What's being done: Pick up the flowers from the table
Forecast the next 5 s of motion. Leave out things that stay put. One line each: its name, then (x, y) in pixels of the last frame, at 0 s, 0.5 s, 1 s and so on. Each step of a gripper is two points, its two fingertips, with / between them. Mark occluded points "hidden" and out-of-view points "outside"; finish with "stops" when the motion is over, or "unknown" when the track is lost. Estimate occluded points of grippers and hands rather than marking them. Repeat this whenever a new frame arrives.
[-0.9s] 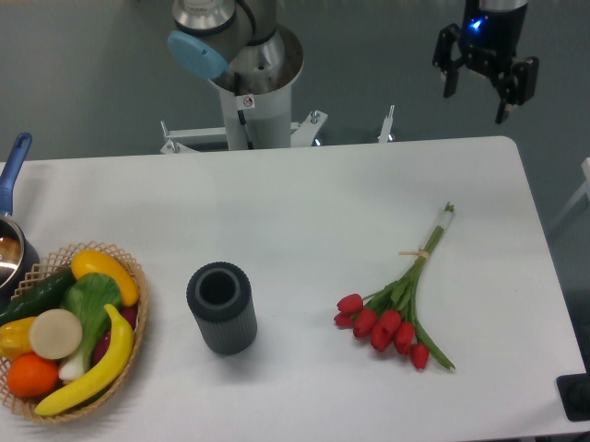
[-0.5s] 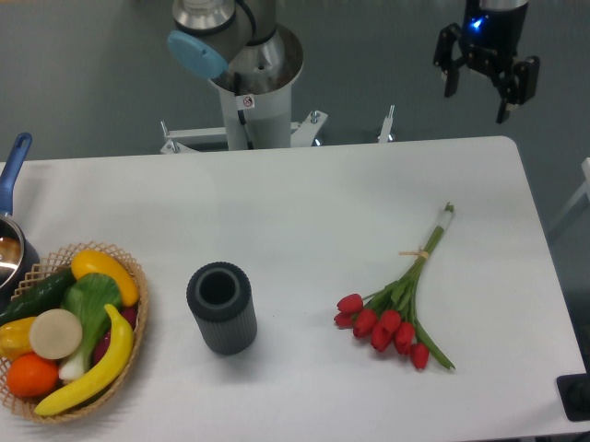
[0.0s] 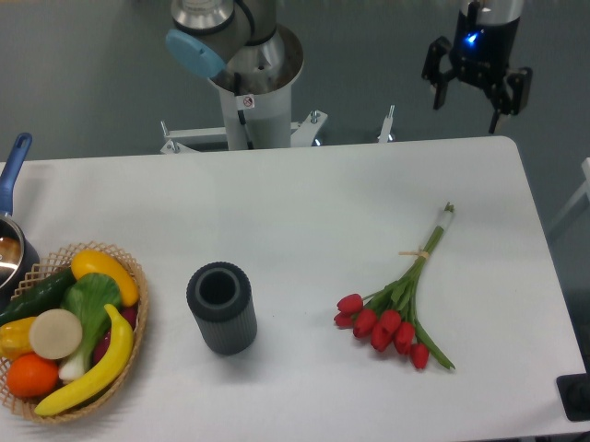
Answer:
gripper: (491, 129)/(440, 108) (470, 174)/(418, 154) (450, 240)/(398, 220) (462, 283)/(412, 260) (453, 303)/(407, 278) (439, 296)/(396, 272) (425, 294)/(384, 269) (419, 295)/(385, 273) (416, 293)/(390, 277) (413, 291)/(395, 280) (413, 290)/(398, 281)

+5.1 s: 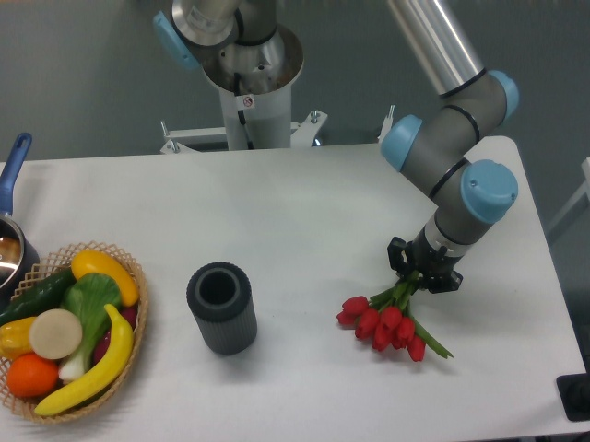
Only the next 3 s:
red tulip bouquet: (397, 301) (394, 296) (392, 284) (416, 251) (437, 222) (448, 208) (456, 196)
gripper: (413, 290)/(398, 281) (411, 285)/(395, 276) (412, 275)/(394, 266) (428, 250)/(407, 243) (447, 226)/(424, 218) (456, 213)/(433, 206) (459, 208)/(436, 201)

